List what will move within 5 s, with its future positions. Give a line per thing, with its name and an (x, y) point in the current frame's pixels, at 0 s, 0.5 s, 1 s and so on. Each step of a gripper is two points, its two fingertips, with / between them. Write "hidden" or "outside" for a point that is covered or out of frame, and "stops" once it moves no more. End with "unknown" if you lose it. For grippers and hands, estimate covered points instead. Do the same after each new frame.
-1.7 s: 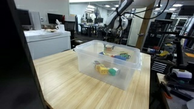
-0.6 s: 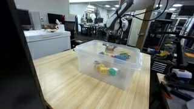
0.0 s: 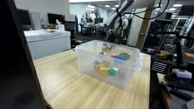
green and orange block stack: (106, 49) (104, 49) (103, 49) (103, 49) (103, 49) (103, 48) (103, 46) (97, 31) (96, 28) (97, 43) (99, 62)
gripper: (110, 50)/(107, 49) (112, 46)/(105, 45) (112, 45)/(106, 45) (112, 46)/(108, 48) (108, 49)/(106, 51) (105, 49)/(104, 51) (106, 49)/(105, 50) (100, 35)/(98, 35) (98, 32)/(97, 30) (107, 42)/(106, 40) (109, 37)/(106, 33)

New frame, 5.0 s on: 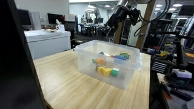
small dark blue block: (102, 54) (102, 54) (102, 54) (102, 54) (102, 54) (102, 54) (102, 54) (102, 54) (102, 51) (102, 45) (102, 38)
gripper: (109, 37)/(106, 33) (110, 34)/(104, 31) (113, 45)/(107, 44) (106, 46)/(99, 45) (105, 48)/(98, 48) (108, 54)/(101, 55) (107, 54)/(101, 56) (105, 54)/(100, 56) (104, 49)/(100, 50) (100, 30)/(95, 29) (98, 30)/(94, 27)

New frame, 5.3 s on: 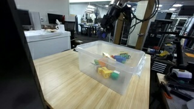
small dark blue block: (102, 35) (103, 63) (103, 65) stops
orange, grey, yellow and green block stack: (107, 55) (107, 55) (107, 55) (107, 55) (107, 55) (107, 55) (107, 55) (107, 54) (107, 51) (107, 45) (108, 33)
gripper: (104, 38)/(100, 35) (111, 44)/(107, 42) (109, 36)/(104, 32) (110, 41)/(102, 38) (113, 52)/(104, 50) (112, 56)/(103, 55) (109, 55)/(100, 54) (110, 57)/(101, 57) (108, 58)/(103, 58) (106, 47)/(103, 47) (104, 33)/(101, 32)

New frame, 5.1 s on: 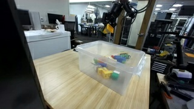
orange, grey, yellow and green block stack: (108, 29) (103, 63) (112, 80) stops
yellow boat-shaped block: (124, 54) (124, 54) (124, 54) (124, 54) (124, 54) (124, 54) (124, 54) (124, 54) (123, 51) (121, 46) (120, 42)
gripper: (105, 33)/(102, 31) (112, 40)/(107, 37) (113, 38)/(106, 33) (116, 39)/(110, 37) (120, 42)/(116, 42) (120, 44)/(120, 46) (119, 46)/(122, 49) (118, 50)/(124, 53) (119, 53)/(123, 56) (119, 53)/(122, 55) (117, 45)/(120, 46)

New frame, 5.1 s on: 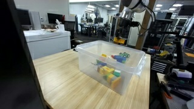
yellow boat-shaped block: (119, 41) (115, 34) (105, 57) (99, 74) stops
gripper: (115, 41)/(117, 42) (109, 36)/(112, 34) (113, 43)/(119, 40) (109, 36)/(109, 31) (110, 37)/(107, 35) (115, 42)/(116, 44) (120, 46)/(124, 49) (121, 49)/(128, 52) (122, 52)/(130, 55) (122, 56)/(130, 59) (122, 56)/(127, 59)

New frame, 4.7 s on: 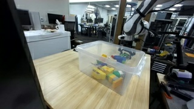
green wheeled toy base: (125, 55) (124, 55) (123, 52) (118, 40) (115, 45) (118, 61) (122, 68) stops
gripper: (122, 56)/(130, 59) (122, 56)/(127, 59) (122, 53)/(125, 55) (117, 42)/(119, 43) (114, 39)/(115, 38) (117, 45)/(120, 43) (116, 41)/(116, 40) (115, 43)/(114, 44) (115, 47)/(115, 50) (113, 45)/(116, 49) (117, 49)/(123, 54)

